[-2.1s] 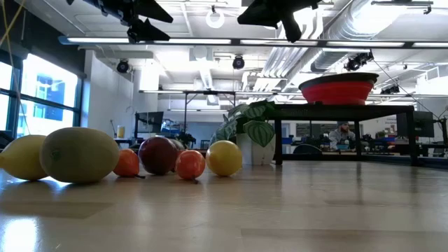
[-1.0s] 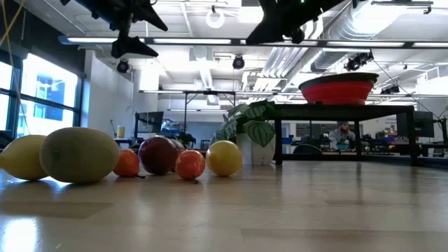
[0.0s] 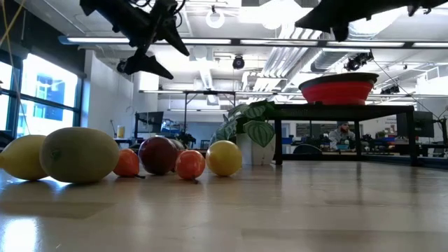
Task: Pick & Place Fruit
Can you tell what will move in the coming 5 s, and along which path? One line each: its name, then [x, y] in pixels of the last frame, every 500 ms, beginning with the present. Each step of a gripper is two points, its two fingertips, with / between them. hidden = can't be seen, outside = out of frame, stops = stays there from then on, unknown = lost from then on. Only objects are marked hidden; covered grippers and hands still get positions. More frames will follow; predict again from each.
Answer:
red bowl with black rim: [338, 89] [338, 89] [338, 89] [338, 89] [338, 89] [333, 88] [327, 88] stops
robot's left gripper: [171, 76]/[186, 56] [172, 72]/[187, 50] [171, 73]/[186, 51] [167, 76]/[182, 56] [168, 76]/[182, 56] [168, 76]/[182, 56] [167, 76]/[182, 56] [163, 79]/[177, 60] [164, 78]/[176, 66] [164, 78]/[176, 66] [174, 70]/[185, 57]
robot's right gripper: [294, 24]/[294, 24] [302, 27]/[302, 27] [307, 51]/[307, 51] [311, 88]/[311, 88] [314, 92]/[314, 92] [304, 87]/[304, 87] [296, 83]/[296, 83] [305, 81]/[305, 81] [308, 33]/[308, 33] [307, 38]/[307, 38] [308, 18]/[308, 18]

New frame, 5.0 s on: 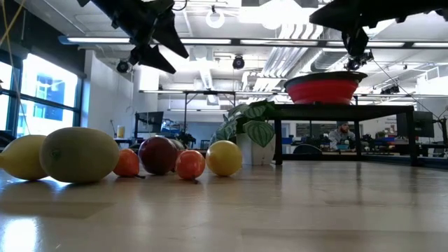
robot's left gripper: [174, 70]/[185, 57] [173, 71]/[184, 58] [173, 71]/[185, 57] [172, 71]/[184, 58] [173, 70]/[184, 58] [173, 71]/[185, 58] [177, 68]/[188, 50] [180, 65]/[190, 48] [141, 91]/[152, 77] [154, 85]/[167, 70] [177, 69]/[181, 54]
robot's right gripper: [308, 18]/[308, 18] [314, 9]/[314, 9] [313, 5]/[313, 5] [313, 2]/[313, 2] [313, 0]/[313, 1] outside outside outside outside outside outside

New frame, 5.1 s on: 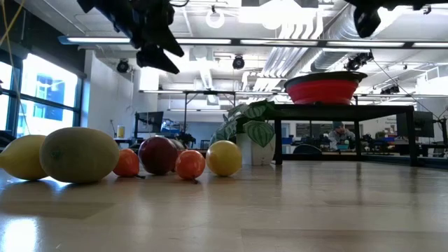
brown kiwi: [171, 152] [171, 152] [171, 152] [171, 152] [171, 152] [188, 152] [205, 152] [196, 152] stops
robot's left gripper: [177, 71]/[181, 56] [191, 88]/[186, 83] [194, 102]/[180, 102] [192, 104]/[179, 102] [176, 113]/[173, 101] [174, 116]/[177, 104] [156, 158]/[159, 152] [161, 157]/[164, 148] [175, 153]/[168, 145] [188, 147]/[178, 142] [202, 155]/[196, 150]
robot's right gripper: outside [346, 2]/[346, 2] [345, 7]/[345, 7] [345, 9]/[345, 9] [345, 10]/[345, 10] [343, 13]/[343, 13] [342, 14]/[342, 14] [342, 15]/[342, 15] stops

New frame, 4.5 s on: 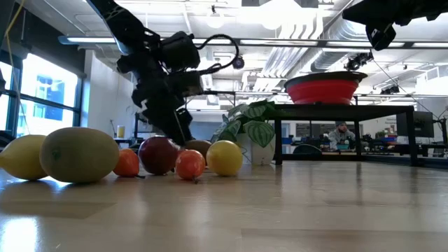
brown kiwi: [198, 153] [198, 153] [199, 153] [199, 153] [199, 153] [211, 121] [226, 81] [241, 41] [255, 27] [270, 20] [284, 13]
robot's left gripper: [188, 147]/[178, 142] [202, 155]/[196, 150] [198, 157]/[193, 152] [197, 157]/[193, 152] [197, 157]/[194, 153] [196, 157]/[195, 152] [204, 140]/[203, 130] [236, 66]/[233, 43] [266, 4]/outside [277, 2]/outside [286, 24]/[288, 7]
robot's right gripper: [343, 15]/[342, 15] [343, 18]/[343, 18] [343, 20]/[343, 20] [343, 21]/[343, 21] [344, 21]/[344, 21] [344, 21]/[343, 21] [344, 21]/[344, 21] [345, 18]/[345, 18] [347, 21]/[347, 21] [348, 26]/[348, 26] [341, 34]/[341, 34]

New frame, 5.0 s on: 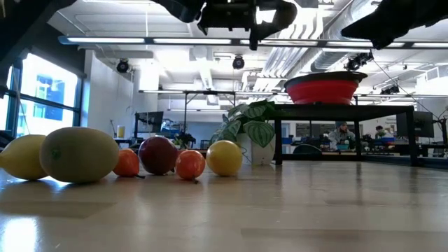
brown kiwi: [284, 13] [284, 5] [284, 1] [285, 0] [286, 0] [289, 0] [292, 0] [293, 0] [293, 0] [293, 0] [295, 3]
robot's left gripper: [286, 24]/[288, 7] [288, 13]/outside [289, 6]/outside [289, 2]/outside [289, 0]/outside outside [296, 3]/outside [298, 2]/outside [298, 2]/outside [298, 4]/outside [294, 8]/outside
robot's right gripper: [341, 34]/[341, 34] [317, 16]/[317, 16] [302, 1]/outside outside [282, 1]/outside outside outside outside outside stops

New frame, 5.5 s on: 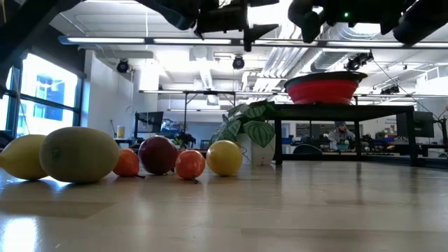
brown kiwi: [300, 12] [311, 44] [313, 62] [314, 66] hidden hidden hidden hidden hidden hidden hidden
robot's left gripper: [277, 24]/[278, 2] [275, 26]/[276, 5] [275, 27]/[276, 5] [275, 27]/[276, 5] [275, 27]/[276, 5] [275, 28]/[276, 7] [275, 37]/[276, 22] [276, 19]/[276, 19] [249, 24]/[249, 24] [205, 20]/[205, 19] [173, 12]/[173, 12]
robot's right gripper: [287, 15]/outside [300, 51]/[318, 41] [305, 67]/[324, 62] [304, 67]/[326, 61] [306, 44]/[325, 40] [298, 29]/[310, 30] [296, 20]/[305, 24] [294, 23]/[303, 27] [294, 22]/[303, 25] [282, 15]/[287, 23] [279, 12]/[278, 22]

